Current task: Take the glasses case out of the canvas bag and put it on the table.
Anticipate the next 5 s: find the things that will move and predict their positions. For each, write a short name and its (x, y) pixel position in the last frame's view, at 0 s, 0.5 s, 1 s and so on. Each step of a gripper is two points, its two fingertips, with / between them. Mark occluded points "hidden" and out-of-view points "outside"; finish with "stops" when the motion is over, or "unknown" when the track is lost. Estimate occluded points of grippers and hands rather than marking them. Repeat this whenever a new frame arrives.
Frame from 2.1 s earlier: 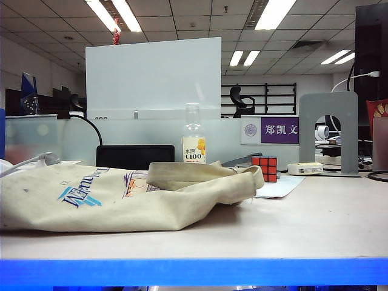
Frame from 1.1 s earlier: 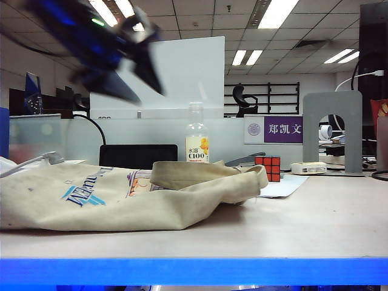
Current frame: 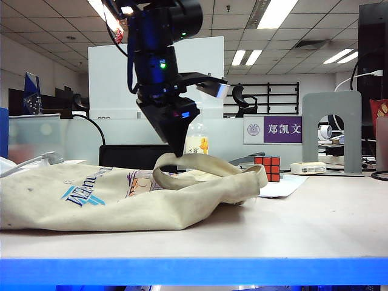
cream canvas bag: (125, 196) (125, 196) (126, 195) (129, 190) (136, 179) (135, 174) (138, 172) (139, 170) (133, 167) (126, 161) (127, 162)
robot's left gripper: (171, 143)/(183, 158) (169, 171)/(176, 181) (212, 132)/(213, 132) (234, 28)/(236, 25) outside outside outside outside outside outside outside
robot's right gripper: outside outside outside outside (377, 101)/(378, 104) (286, 94)/(287, 96) (184, 156)/(188, 159) (150, 154)/(153, 157) (152, 191)/(181, 181) (125, 187)/(155, 177) (175, 137)/(196, 136)

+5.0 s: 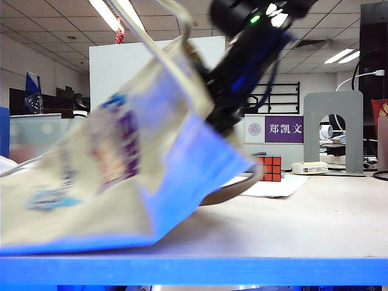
cream canvas bag: (126, 161) (137, 180) (137, 181) (95, 164) (97, 164) (97, 170) (97, 177) (97, 184) stops
blue glasses case: hidden (312, 63) (327, 144) (328, 180) (326, 184) stops
robot's left gripper: outside (51, 140)/(54, 140) (58, 72)/(60, 72) outside outside (113, 75)/(137, 44) (10, 131)/(57, 131) (3, 23)/(44, 21) outside outside outside
robot's right gripper: (166, 142)/(187, 140) (266, 34)/(287, 43) (329, 149)/(355, 151) (316, 194)/(359, 201) (311, 131)/(354, 143) outside outside outside outside outside outside

